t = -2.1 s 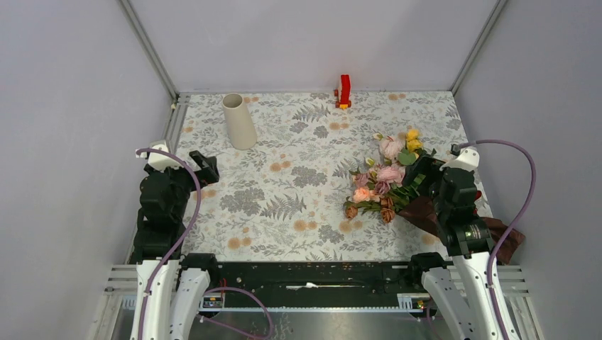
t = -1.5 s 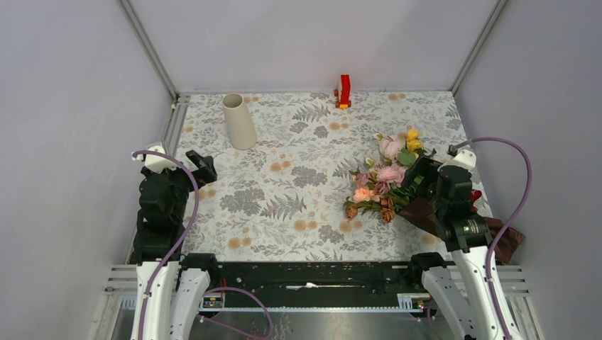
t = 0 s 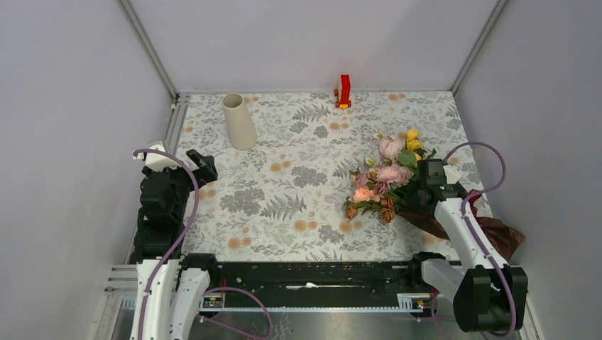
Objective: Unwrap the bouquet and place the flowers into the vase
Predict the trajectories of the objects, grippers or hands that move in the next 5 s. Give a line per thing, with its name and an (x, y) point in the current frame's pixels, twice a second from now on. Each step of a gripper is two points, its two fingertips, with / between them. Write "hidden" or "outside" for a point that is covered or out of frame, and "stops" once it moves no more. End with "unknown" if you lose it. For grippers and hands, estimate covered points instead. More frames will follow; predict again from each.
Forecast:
flower bouquet in brown wrapping: (420, 194) (420, 194) (420, 194) (420, 194) (420, 194) (415, 190) (394, 182) (352, 179) (332, 178) stops
red ribbon: (477, 222) (477, 222) (477, 222) (477, 222) (477, 222) (471, 215) (449, 201) (406, 183) (388, 177) stops
robot's left gripper: (183, 166)/(211, 156) (183, 166)/(211, 156) (184, 165)/(213, 156) (186, 165)/(214, 156) (187, 165)/(215, 156) (188, 165)/(216, 156) (188, 165)/(216, 156) (188, 165)/(216, 156) (189, 165)/(217, 157) (197, 165)/(224, 158) (210, 165)/(237, 161)
robot's right gripper: (413, 200)/(428, 210) (418, 204)/(421, 206) (419, 195)/(432, 203) (415, 202)/(429, 222) (420, 204)/(428, 225) (418, 212)/(420, 217) (406, 205)/(406, 206) (358, 195)/(358, 196) (341, 184)/(349, 193) (373, 158)/(394, 170) (393, 174)/(412, 188)

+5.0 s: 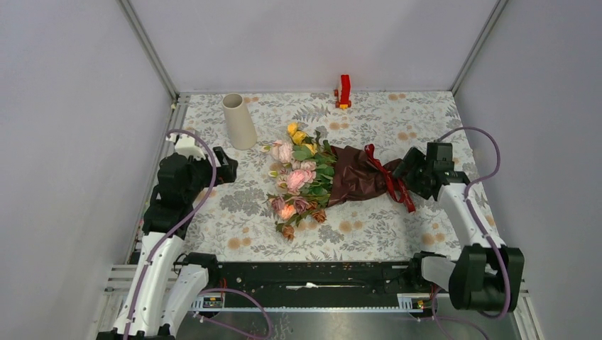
flower bouquet in brown wrapping: (331, 178) (331, 178) (330, 180) (319, 187) (314, 186) (313, 186) (321, 181) (329, 176) (334, 168) (333, 156) (333, 153)
red ribbon: (388, 177) (388, 177) (388, 189) (369, 223) (361, 223) (360, 223) (351, 225) (342, 226) (329, 219) (317, 200) (318, 196)
robot's left gripper: (209, 165)/(237, 161) (247, 192)/(269, 189) (256, 190)/(275, 189) (260, 194)/(279, 194) (279, 220)/(296, 219) (296, 222)/(317, 220) (296, 211)/(318, 210) (313, 194)/(335, 198) (315, 171)/(336, 172) (309, 150)/(329, 151) (292, 147)/(314, 147)
robot's right gripper: (393, 174)/(412, 188) (397, 135)/(417, 147) (392, 162)/(411, 175) (374, 201)/(394, 213) (365, 179)/(386, 185) (348, 191)/(364, 195) (343, 207)/(357, 211) (344, 219)/(356, 223) (333, 204)/(345, 209) (319, 188)/(331, 195) (328, 179)/(347, 185)

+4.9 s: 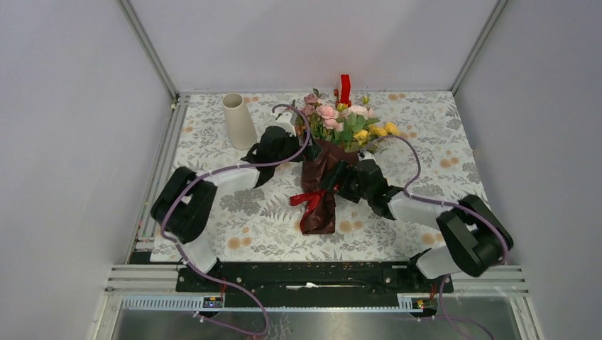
robot's left gripper: (300, 148)/(321, 149) (277, 155)/(299, 154) (271, 164)/(292, 169) (261, 167)/(284, 172) (261, 169)/(283, 175) stops
robot's right gripper: (321, 183)/(338, 191) (349, 180)/(371, 186) (352, 192)/(369, 197) (336, 181)/(348, 183) (329, 177)/(341, 178) (334, 179)/(344, 179) (331, 170)/(342, 170) (330, 177)/(342, 177) (332, 187)/(344, 187) (332, 186)/(338, 187) (333, 184)/(336, 185)

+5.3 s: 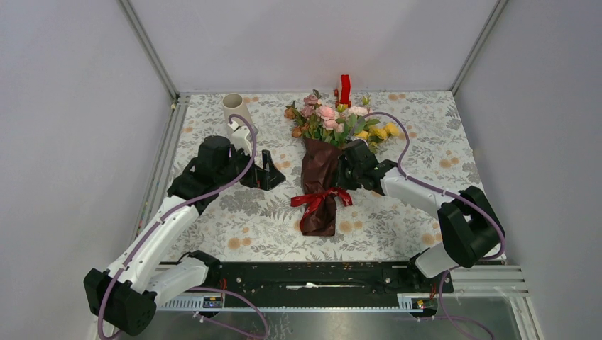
robot's left gripper: (263, 171)/(285, 177) (264, 171)/(285, 177) (264, 171)/(285, 177) (276, 179)/(296, 186) (292, 209)/(309, 214) (288, 220)/(301, 223) (294, 221)/(302, 223) (296, 220)/(302, 221) (301, 220)/(306, 221) (308, 219)/(308, 219) (307, 216)/(307, 216)
robot's right gripper: (333, 184)/(338, 184) (332, 181)/(336, 181) (335, 183)/(335, 183) (335, 180)/(335, 180) (337, 180)/(337, 180) (337, 180)/(337, 180) (337, 181)/(337, 181) (337, 181)/(337, 181) (338, 182)/(338, 182) (339, 182)/(339, 182) (350, 181)/(350, 181)

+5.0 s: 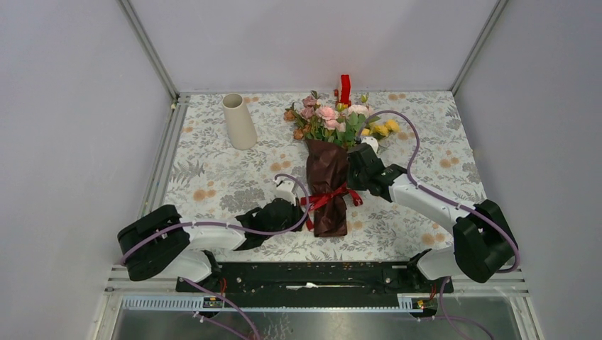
robot's left gripper: (307, 216)/(307, 216) (301, 214)/(301, 214) (294, 211)/(295, 211) (286, 204)/(286, 204) (276, 200)/(276, 200) (270, 199)/(270, 199) (266, 199)/(266, 199) (262, 200)/(262, 200) (257, 198)/(257, 198) (248, 197)/(248, 197) (240, 194)/(240, 194)
robot's right gripper: (350, 182)/(350, 182) (356, 182)/(356, 182) (362, 182)/(362, 182) (371, 183)/(371, 183) (380, 184)/(380, 184) (385, 184)/(385, 184) (395, 183)/(395, 183) (404, 183)/(404, 183) (408, 183)/(408, 183) stops

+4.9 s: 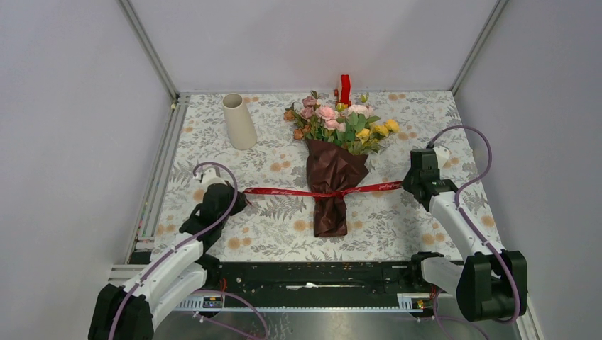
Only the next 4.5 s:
robot's left gripper: (243, 195)/(243, 195) (235, 194)/(235, 194) (228, 196)/(228, 196) (224, 197)/(224, 197) (218, 196)/(218, 196) (219, 190)/(219, 190) (208, 188)/(223, 175) (194, 176)/(220, 164) (235, 167)/(262, 173) (239, 168)/(265, 175)
robot's right gripper: (411, 183)/(411, 183) (414, 184)/(414, 184) (418, 185)/(418, 185) (421, 185)/(421, 185) (428, 188)/(428, 188) (444, 192)/(444, 192) (438, 190)/(452, 200) (412, 182)/(435, 198) (363, 183)/(382, 189) (345, 193)/(357, 195)

